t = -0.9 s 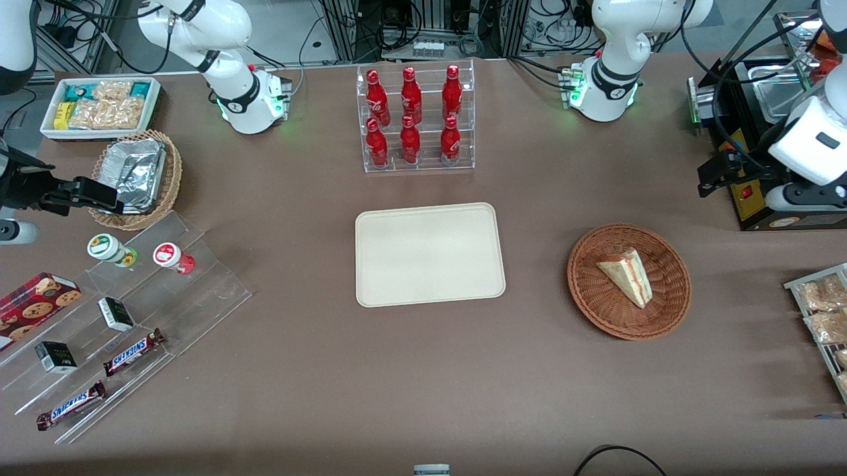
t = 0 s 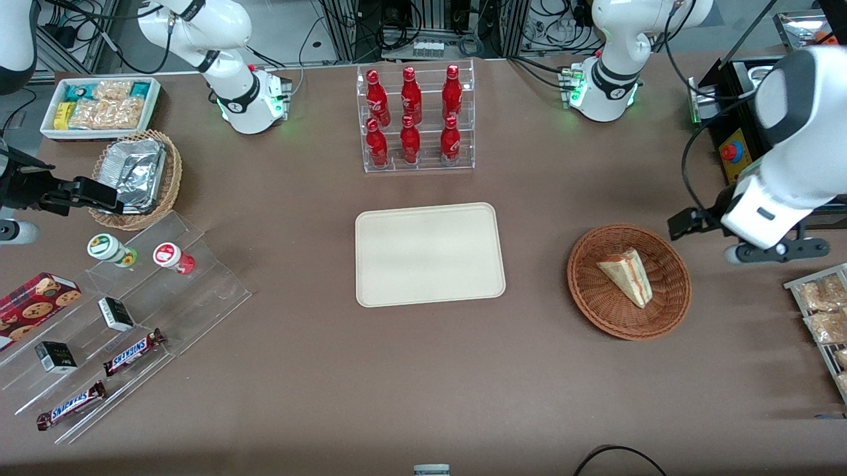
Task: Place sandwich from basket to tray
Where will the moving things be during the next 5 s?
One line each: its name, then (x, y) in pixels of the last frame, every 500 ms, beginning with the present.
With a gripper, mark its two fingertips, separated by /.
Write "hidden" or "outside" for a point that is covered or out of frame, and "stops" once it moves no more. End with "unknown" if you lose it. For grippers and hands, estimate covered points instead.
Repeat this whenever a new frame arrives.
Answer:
triangular sandwich: (629, 275) (629, 275) (629, 275) (629, 275) (628, 273) (628, 271) (620, 265) (536, 259) (462, 253) (439, 256) (431, 252)
gripper: (674, 235)/(722, 231) (640, 267)/(676, 252) (621, 271)/(651, 253) (614, 272)/(643, 254) (612, 274)/(635, 258) (619, 270)/(627, 264) (614, 249)/(621, 246) (534, 234)/(542, 232) (454, 232)/(461, 231) (434, 239)/(441, 239) (427, 236)/(433, 236)

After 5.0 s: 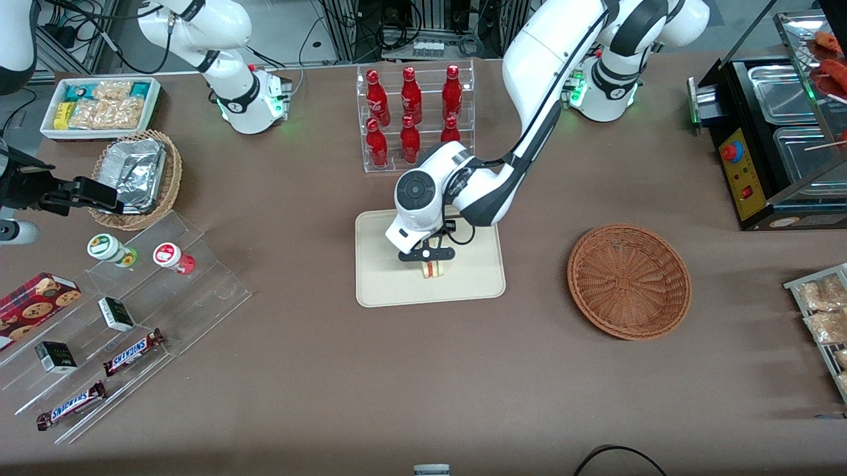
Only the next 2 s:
gripper: (427, 236)/(433, 236) (413, 239)/(441, 237) (432, 242)/(471, 236) (525, 215)/(572, 206) (638, 199)/(689, 193)

